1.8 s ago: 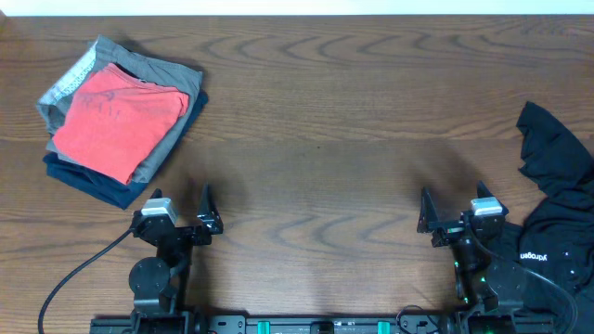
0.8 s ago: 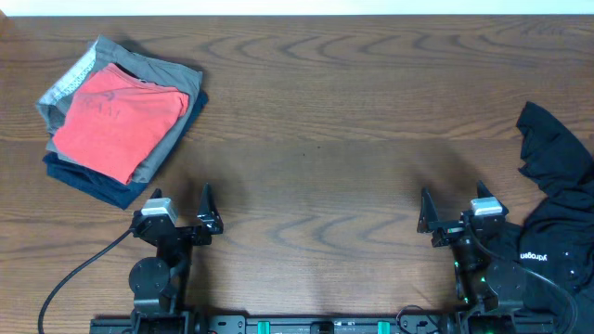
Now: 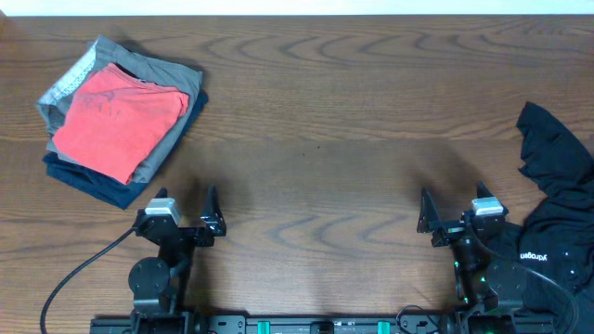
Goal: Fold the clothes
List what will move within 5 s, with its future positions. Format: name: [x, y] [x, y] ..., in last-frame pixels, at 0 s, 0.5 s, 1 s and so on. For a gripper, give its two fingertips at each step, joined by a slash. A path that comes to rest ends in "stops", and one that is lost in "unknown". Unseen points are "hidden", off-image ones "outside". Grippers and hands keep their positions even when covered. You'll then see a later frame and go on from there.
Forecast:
black polo shirt: [553, 227] [553, 227] [553, 227] [553, 227] [553, 227] [535, 220] [491, 201] [446, 182] [420, 171] stops
robot's left gripper: [166, 188]/[213, 187] [172, 191]/[218, 187] [189, 205]/[232, 196] [192, 208]/[234, 198] [192, 208]/[234, 198] [192, 208]/[234, 198] [192, 200]/[234, 191] [191, 185]/[233, 176] [201, 178]/[241, 166] [268, 178]/[306, 174] [328, 189]/[356, 186]
robot's right gripper: [425, 189]/[475, 183] [425, 191]/[472, 190] [411, 192]/[453, 200] [452, 214]/[495, 240] [460, 219]/[495, 244] [490, 245]/[491, 246] [402, 186]/[404, 186] [322, 136]/[350, 129] [368, 179]/[405, 187] [435, 195]/[478, 214] [455, 204]/[500, 228]

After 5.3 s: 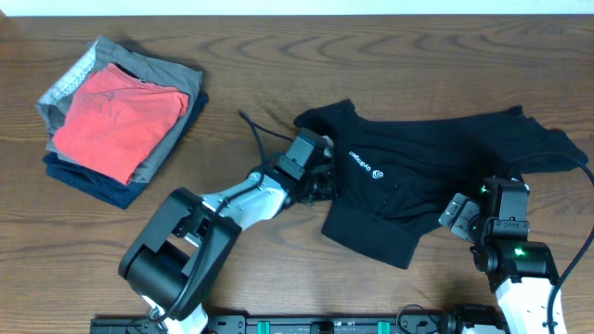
black polo shirt: [420, 171] [351, 141] [325, 131] [325, 131] [325, 131] [325, 131] [325, 131] [324, 132] [317, 143] [308, 160] [308, 160]
robot's left gripper: [339, 183]/[340, 183] [239, 82]/[253, 74] [258, 182]/[296, 166] [314, 180]/[344, 170] [335, 190]/[374, 194] [338, 174]/[377, 191] [355, 157]/[395, 175] [357, 183]/[358, 184] [263, 219]/[264, 220] [228, 227]/[229, 227] [231, 220]/[232, 220]
robot's right gripper: [455, 204]/[499, 227] [449, 201]/[493, 223] [449, 199]/[493, 222] [448, 201]/[491, 223] [448, 201]/[491, 223] [448, 201]/[491, 223] [447, 204]/[491, 226] [447, 204]/[491, 226] [428, 212]/[469, 231] [422, 175]/[460, 194] [407, 185]/[443, 199]

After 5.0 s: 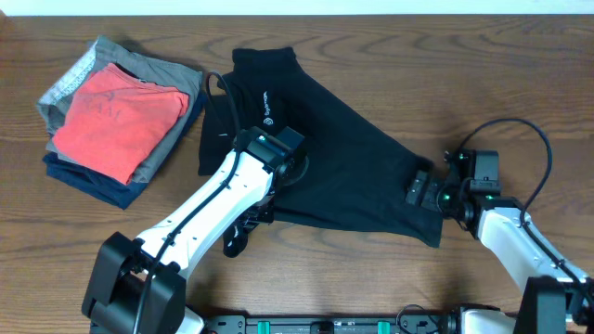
black polo shirt: [308, 160] [308, 160] [322, 154] [336, 148] [334, 153] [334, 153] [333, 149] [334, 144] [338, 149] [342, 154] [342, 154]
robot's left gripper: [231, 220]/[232, 220] [232, 221]/[234, 221] [233, 221]/[234, 221] [234, 220]/[235, 220] [237, 217]/[238, 217] [240, 213]/[241, 213] [243, 209]/[244, 209] [260, 207]/[262, 207] [300, 250]/[301, 250] [280, 247]/[281, 247] [282, 241]/[283, 241]
robot's right gripper: [407, 185]/[443, 199] [400, 162]/[432, 170] [405, 161]/[405, 161] [468, 65]/[490, 74] [438, 165]/[481, 183] [401, 212]/[420, 219] [401, 188]/[419, 194] [431, 186]/[461, 199] [459, 222]/[494, 240] [454, 212]/[489, 233] [445, 219]/[475, 239]

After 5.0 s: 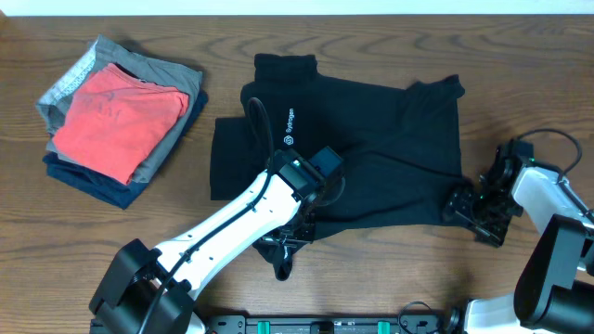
black polo shirt: [342, 154] [353, 161] [364, 168] [364, 169] [364, 169] [364, 167] [365, 153] [365, 147] stops
robot's left gripper: [281, 241]/[283, 241] [280, 242]/[282, 242] [277, 245]/[279, 245] [278, 244]/[279, 244] [278, 244]/[280, 244] [273, 246]/[274, 246] [290, 186]/[291, 187] [294, 163]/[295, 163] [280, 148]/[282, 149] [263, 161]/[290, 168] [278, 185]/[306, 192]
robot's right gripper: [444, 218]/[475, 238] [480, 236]/[481, 237] [501, 260]/[504, 264] [495, 254]/[511, 272] [487, 257]/[500, 274] [492, 267]/[492, 267] [524, 237]/[524, 237] [531, 206]/[531, 206] [516, 172]/[516, 172] [502, 172]/[503, 173] [501, 175]/[501, 176]

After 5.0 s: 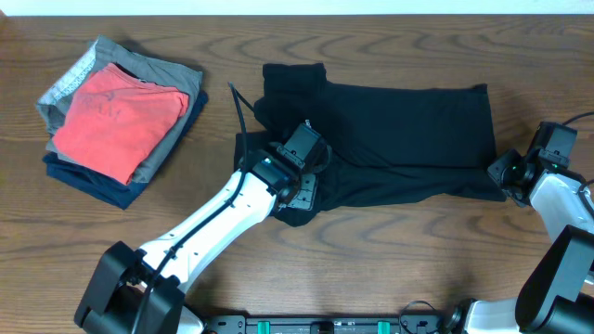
robot's left gripper: [279, 184]/[307, 191] [298, 185]/[323, 191] [289, 173]/[290, 173] [272, 132]/[274, 132] [293, 186]/[310, 189] [309, 208]/[326, 214] [300, 205]/[317, 211] [296, 206]/[297, 207] [255, 180]/[256, 180] [252, 187]/[253, 187] [255, 189]/[256, 189]
robot's right gripper: [501, 175]/[501, 176] [501, 176]/[501, 176] [501, 176]/[501, 176] [501, 176]/[501, 176] [500, 177]/[501, 178] [500, 178]/[500, 179] [500, 178]/[500, 179] [500, 179]/[501, 179] [500, 180]/[500, 180] [496, 177]/[496, 178] [491, 149]/[499, 157]

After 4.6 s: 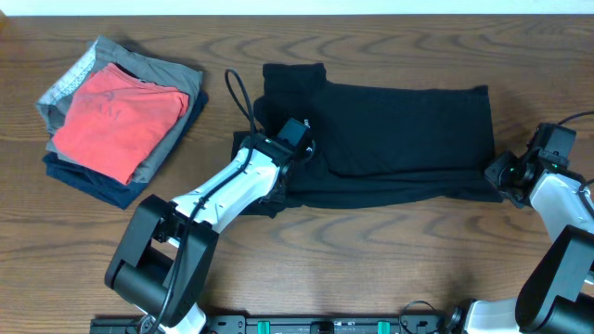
robot's left gripper: [254, 188]/[255, 188] [256, 189]/[257, 190] [256, 190]/[257, 190] [256, 190]/[257, 190] [256, 190]/[257, 191] [256, 191]/[257, 191] [255, 191]/[256, 192] [255, 192]/[256, 192] [252, 191]/[257, 192] [267, 156]/[294, 162] [318, 170]/[341, 172]
robot's right gripper: [494, 176]/[495, 177] [490, 150]/[498, 158] [483, 182]/[491, 192] [475, 184]/[476, 185] [484, 123]/[486, 126] [466, 166]/[469, 169] [429, 174]/[434, 177] [419, 171]/[425, 173] [417, 189]/[427, 193] [420, 192]/[436, 198] [419, 192]/[436, 198]

